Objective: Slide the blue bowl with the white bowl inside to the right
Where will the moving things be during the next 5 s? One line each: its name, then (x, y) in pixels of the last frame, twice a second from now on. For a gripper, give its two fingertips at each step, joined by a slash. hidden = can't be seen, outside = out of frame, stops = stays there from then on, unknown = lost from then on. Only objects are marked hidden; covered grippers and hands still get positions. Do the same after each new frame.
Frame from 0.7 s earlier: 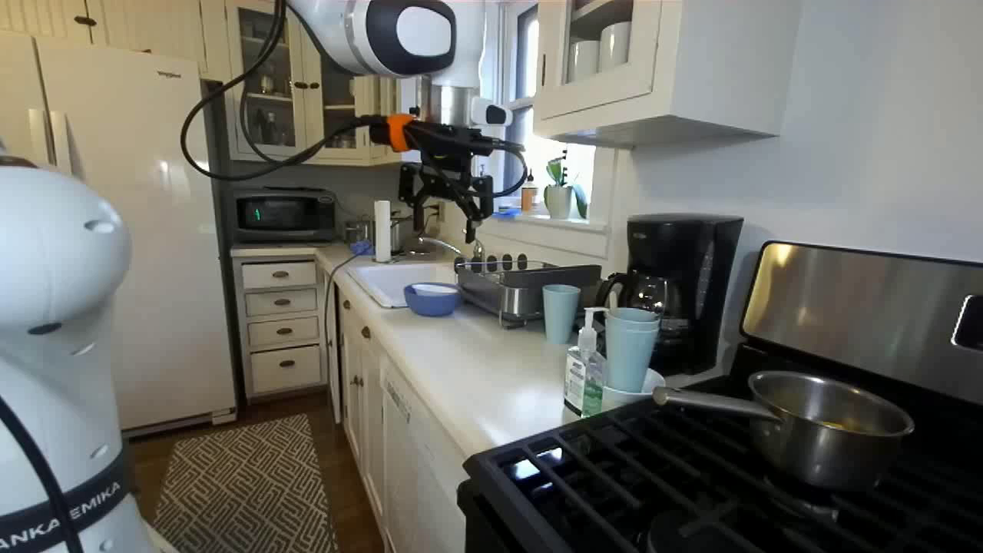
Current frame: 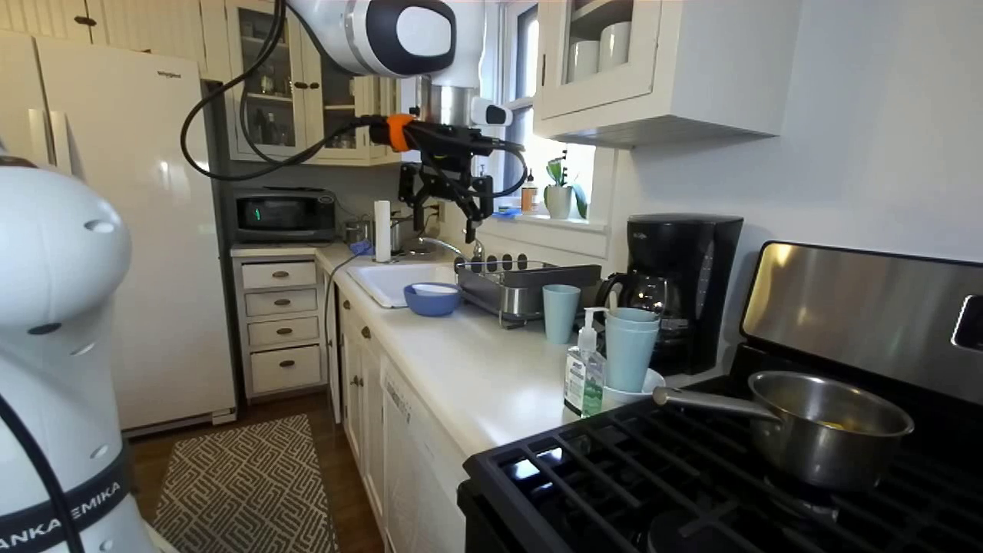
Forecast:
gripper: (470, 242)/(423, 232) (443, 228)/(402, 220) (404, 241)/(380, 233) (399, 261)/(391, 251) (402, 276)/(400, 260) (404, 276)/(401, 260) (415, 288)/(413, 271) (421, 302)/(419, 283) (427, 307)/(426, 294) (429, 300)/(429, 298) (434, 304)/(434, 303)

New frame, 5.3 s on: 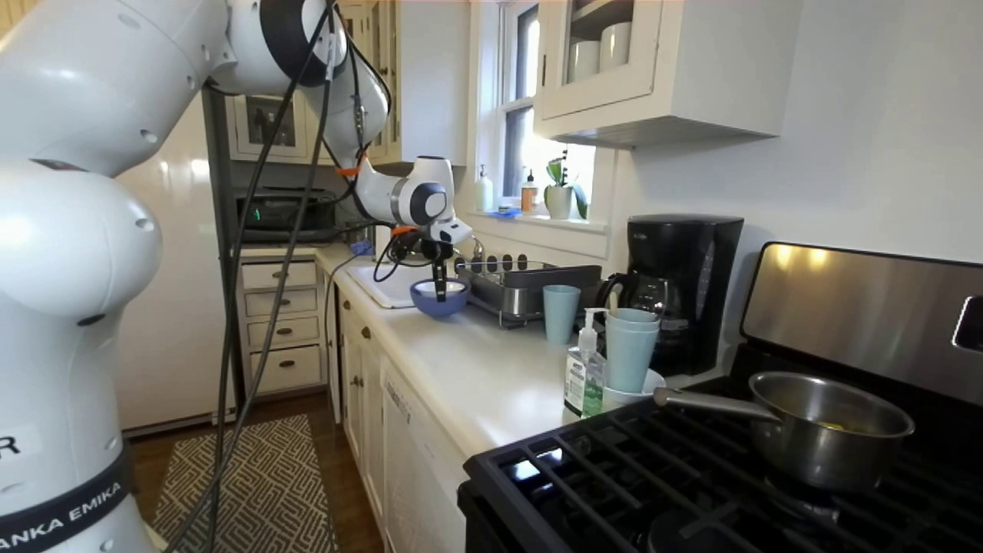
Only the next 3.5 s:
blue bowl: (439, 298) (438, 303) (447, 311) (471, 328) (482, 334) (485, 338) stops
small white bowl: (441, 293) (441, 298) (450, 306) (476, 321) (487, 327) (490, 330) stops
gripper: (442, 300)/(442, 299) (441, 300)/(441, 299) (440, 313)/(441, 312) (454, 332)/(455, 330) (461, 336)/(462, 335) (461, 341)/(462, 340) (459, 331)/(470, 319) (431, 283)/(437, 265)

